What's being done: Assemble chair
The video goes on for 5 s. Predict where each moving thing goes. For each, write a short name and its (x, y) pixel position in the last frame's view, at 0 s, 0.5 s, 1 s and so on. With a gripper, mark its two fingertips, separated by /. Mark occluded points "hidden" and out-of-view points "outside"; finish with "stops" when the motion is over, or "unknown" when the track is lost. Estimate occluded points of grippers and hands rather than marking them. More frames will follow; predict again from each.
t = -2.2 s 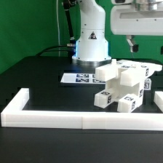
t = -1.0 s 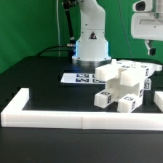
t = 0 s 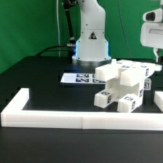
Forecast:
white toy chair: (125, 83) (125, 83) (125, 83) (125, 83) (125, 83) (126, 82) (129, 79) (127, 80) (124, 80) stops
gripper: (162, 63)/outside outside outside outside outside (162, 66)/outside (159, 63)/outside (141, 63)/outside (129, 64)/(152, 67) (117, 57)/(143, 58) (116, 57)/(142, 58)

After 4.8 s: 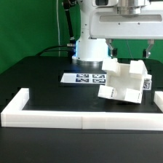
white toy chair: (124, 80) (123, 82) (122, 84) (122, 84) (122, 84) (122, 84) (122, 84) (122, 84) (122, 84) (122, 84) (121, 85)
gripper: (117, 56)/(143, 57) (112, 60)/(137, 61) (104, 68)/(130, 71) (109, 59)/(135, 60) (125, 52)/(149, 53) (131, 53)/(154, 54) (138, 54)/(159, 57) (145, 61)/outside (142, 63)/(162, 67) (135, 66)/(155, 70) (129, 66)/(150, 70)

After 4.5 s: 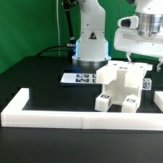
white toy chair: (122, 84) (121, 85) (120, 86) stops
gripper: (135, 66)/(155, 70) (129, 66)/(150, 70) (125, 66)/(146, 70) (135, 64)/(156, 68) (139, 72)/(160, 77) (138, 73)/(159, 77) (139, 76)/(161, 79) (138, 77)/(159, 80) (138, 77)/(159, 80) (142, 80)/(162, 83) (140, 83)/(157, 86)

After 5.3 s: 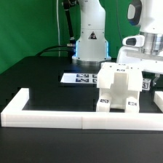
white cube nut with markers: (145, 84) (150, 78) (150, 66) (146, 60) (141, 53) (138, 52) (129, 51) (131, 52) (132, 54) (133, 57) (135, 59)
gripper: (142, 84)/(151, 85) (145, 81)/(154, 82) (146, 65)/(155, 66) (143, 61)/(153, 62) (135, 53)/(145, 53) (134, 53)/(144, 53) (123, 52)/(134, 52) (123, 54)/(134, 54) (126, 55)/(137, 55) (128, 57)/(139, 57) (127, 59)/(138, 59)

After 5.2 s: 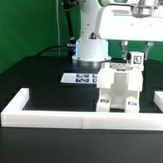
white toy chair: (120, 87) (118, 87) (116, 87) (115, 87) stops
white cube nut with markers: (136, 59) (134, 60) (132, 61) (130, 62) stops
gripper: (129, 59)/(140, 59) (128, 61)/(139, 61) (125, 62)/(136, 63) (124, 62)/(135, 63) (124, 62)/(135, 63) (123, 62)/(135, 63) (124, 62)/(136, 63) (118, 61)/(143, 64) (117, 61)/(144, 63) (120, 59)/(143, 60) (121, 59)/(138, 59)

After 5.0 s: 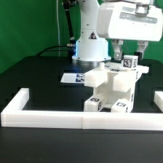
gripper: (121, 59)/(138, 59) (125, 59)/(133, 59) (125, 59)/(133, 60) (124, 59)/(135, 60) (123, 59)/(135, 60) (124, 60)/(135, 61) (123, 60)/(139, 61) (119, 60)/(146, 62) (120, 59)/(146, 60) (119, 59)/(142, 60) (125, 60)/(135, 60)

